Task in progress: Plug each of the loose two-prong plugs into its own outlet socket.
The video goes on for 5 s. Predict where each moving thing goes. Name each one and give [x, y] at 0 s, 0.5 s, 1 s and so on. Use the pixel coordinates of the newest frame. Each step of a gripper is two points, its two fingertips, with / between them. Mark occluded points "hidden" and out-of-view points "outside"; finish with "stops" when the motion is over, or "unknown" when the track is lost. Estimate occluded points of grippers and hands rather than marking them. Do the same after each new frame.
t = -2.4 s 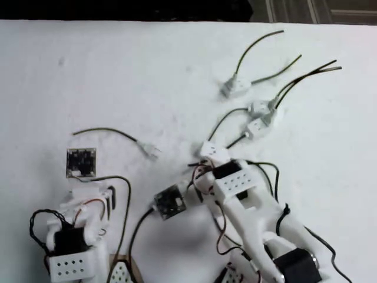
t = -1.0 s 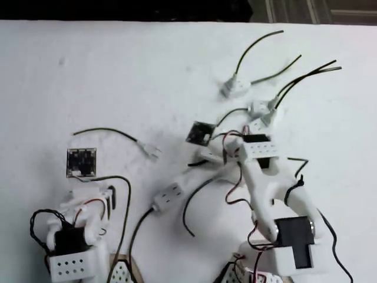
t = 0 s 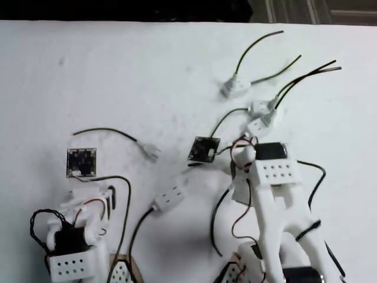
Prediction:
white two-prong plug with black cord: [236, 180] [229, 183] [229, 183] [235, 182] [237, 184] hidden hidden hidden hidden hidden hidden
right gripper: [237, 187]/[243, 162] [236, 181]/[248, 141] [229, 190]/[237, 162] [230, 188]/[237, 168] [233, 189]/[237, 175] [235, 176]/[240, 166] [224, 158]/[232, 151] [204, 164]/[213, 158] [201, 168]/[211, 162] stops

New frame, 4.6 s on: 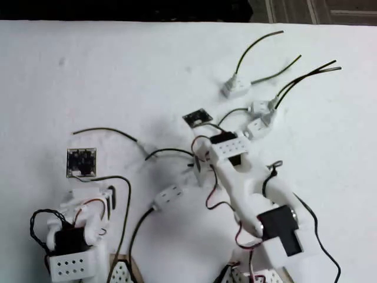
white two-prong plug with black cord: hidden hidden hidden hidden hidden hidden [207, 173] [207, 171] [206, 166] [211, 159] [194, 169]
left gripper: [84, 198]/[92, 198] [84, 198]/[92, 198] [84, 198]/[92, 198] [84, 198]/[92, 198] [84, 198]/[92, 198] [84, 198]/[92, 198] [84, 198]/[92, 198] [85, 198]/[93, 198] [83, 179]/[95, 178] [74, 133]/[95, 129] [124, 123]/[147, 124]
right gripper: [201, 169]/[212, 163] [200, 167]/[214, 160] [200, 167]/[213, 160] [199, 166]/[209, 159] [199, 165]/[208, 159] [196, 170]/[205, 165] [200, 174]/[209, 168] [200, 171]/[210, 168] [198, 164]/[209, 162] [200, 154]/[213, 153] [183, 165]/[196, 161]

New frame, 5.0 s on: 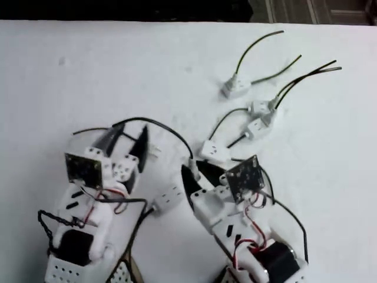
white two-prong plug with black cord: [194, 169] [188, 179] [196, 175] [215, 164] [228, 160] [233, 159] [240, 157] [240, 157] [238, 158] [227, 163] [201, 170]
white outlet socket with black cord: [168, 198] [168, 198] [168, 198] [168, 198] [168, 198] [168, 198] [168, 197] [165, 192] hidden [168, 179] [168, 179]
left gripper: [124, 123]/[147, 124] [168, 137]/[191, 147] [171, 140]/[194, 153] [149, 158]/[174, 179] [142, 173]/[166, 196] [145, 194]/[166, 216] [154, 196]/[173, 222] [159, 182]/[172, 198] [159, 170]/[172, 185] [142, 163]/[161, 179] [81, 171]/[93, 173]
right gripper: [183, 165]/[196, 161] [179, 176]/[191, 169] [186, 173]/[199, 166] [206, 159]/[220, 158] [218, 151]/[232, 153] [223, 150]/[237, 152] [230, 148]/[244, 152] [230, 148]/[244, 152] [228, 149]/[242, 152] [219, 156]/[232, 156] [191, 164]/[204, 160]

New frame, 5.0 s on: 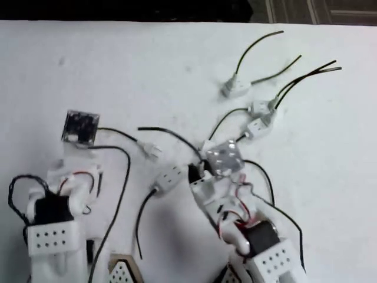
white two-prong plug with black cord: [201, 170] [182, 169] [178, 167] [175, 166] [175, 166] [177, 166] [181, 168] [183, 161] [185, 152] [180, 141] [186, 108]
white outlet socket with black cord: [168, 179] [168, 179] [168, 179] [168, 179] [168, 179] [170, 179] [173, 179] [174, 173] [176, 165] [169, 153] [176, 118]
left gripper: [81, 171]/[93, 173] [84, 189]/[94, 190] stops
right gripper: [191, 164]/[204, 160] [174, 165]/[186, 162] [169, 162]/[182, 160] [167, 162]/[180, 159] [168, 163]/[180, 160] [169, 164]/[181, 161] [173, 162]/[185, 161] [175, 155]/[188, 154] [177, 147]/[190, 146] [171, 135]/[184, 135] [178, 101]/[190, 101]

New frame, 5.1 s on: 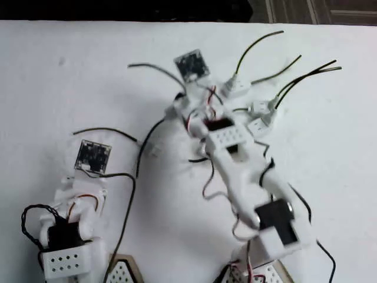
white two-prong plug with black cord: [188, 100] [202, 80] [202, 87] stops
white outlet socket with black cord: [178, 110] [193, 91] [194, 94] stops
white outlet socket with black cord: [215, 152] [215, 152] [215, 152] [215, 152] [215, 152] hidden hidden [201, 169] hidden hidden hidden
right gripper: [180, 93]/[192, 94] [195, 76]/[208, 76] [196, 92]/[215, 89] [199, 133]/[217, 125] [202, 155]/[219, 147] [200, 165]/[215, 153] [194, 179]/[203, 160] [194, 177]/[204, 154] [181, 166]/[200, 147] [183, 166]/[202, 153] [185, 165]/[203, 153]

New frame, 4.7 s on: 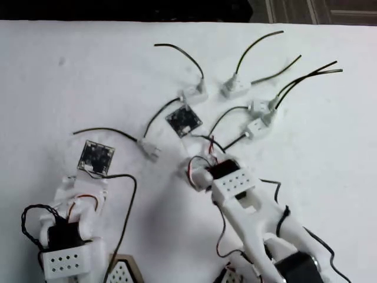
white outlet socket with black cord: hidden hidden hidden hidden [196, 186] hidden hidden hidden [205, 207] [199, 209] [199, 209]
left gripper: [86, 191]/[95, 193] [86, 191]/[95, 193] [86, 191]/[95, 193] [86, 191]/[95, 193] [86, 191]/[95, 193] [85, 191]/[94, 193] [82, 192]/[92, 193] [82, 192]/[91, 193] [82, 192]/[91, 193] [88, 191]/[98, 194] [118, 190]/[129, 198]
right gripper: [188, 172]/[206, 159] [182, 160]/[201, 150] [178, 154]/[198, 146] [183, 170]/[199, 161] [188, 189]/[202, 176] [181, 167]/[196, 157] [185, 168]/[199, 158] [195, 191]/[208, 180] [206, 208]/[219, 195] [222, 183]/[235, 177] [247, 178]/[258, 175]

